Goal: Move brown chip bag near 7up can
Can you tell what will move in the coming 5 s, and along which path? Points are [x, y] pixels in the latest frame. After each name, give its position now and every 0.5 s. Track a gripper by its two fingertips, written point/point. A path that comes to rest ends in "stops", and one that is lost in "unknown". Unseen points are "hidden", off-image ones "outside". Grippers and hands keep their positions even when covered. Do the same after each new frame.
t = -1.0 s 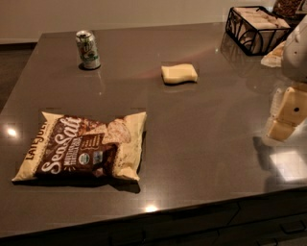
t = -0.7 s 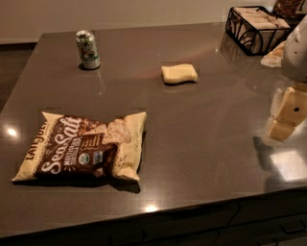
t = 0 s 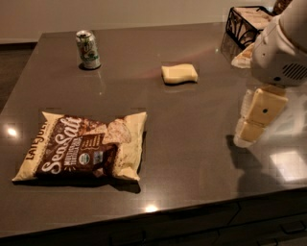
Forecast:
brown chip bag: [84, 148] [84, 148] [84, 148] [84, 148] [83, 149] [82, 150] [81, 151] [83, 141] [97, 123] [113, 99] [117, 83]
robot gripper: [241, 144]/[233, 63] [195, 152]/[190, 71] [140, 170]/[140, 86] [120, 184]/[120, 97] [108, 185]/[110, 109] [102, 180]/[105, 121] [95, 175]/[99, 133] [97, 156]/[100, 138] [106, 130]/[107, 121] [116, 104]/[118, 98] [118, 87]/[119, 81]

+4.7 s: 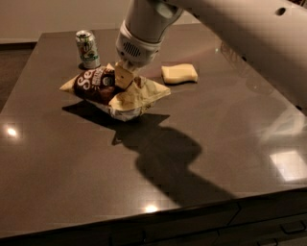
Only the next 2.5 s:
brown chip bag: [116, 92] [118, 79] [116, 73] [113, 70] [107, 71] [106, 78]
robot gripper: [118, 97]/[119, 90] [118, 83]/[119, 77] [115, 76]/[117, 71] [111, 74]/[113, 68] [106, 75]/[108, 70] [102, 81]/[109, 67]

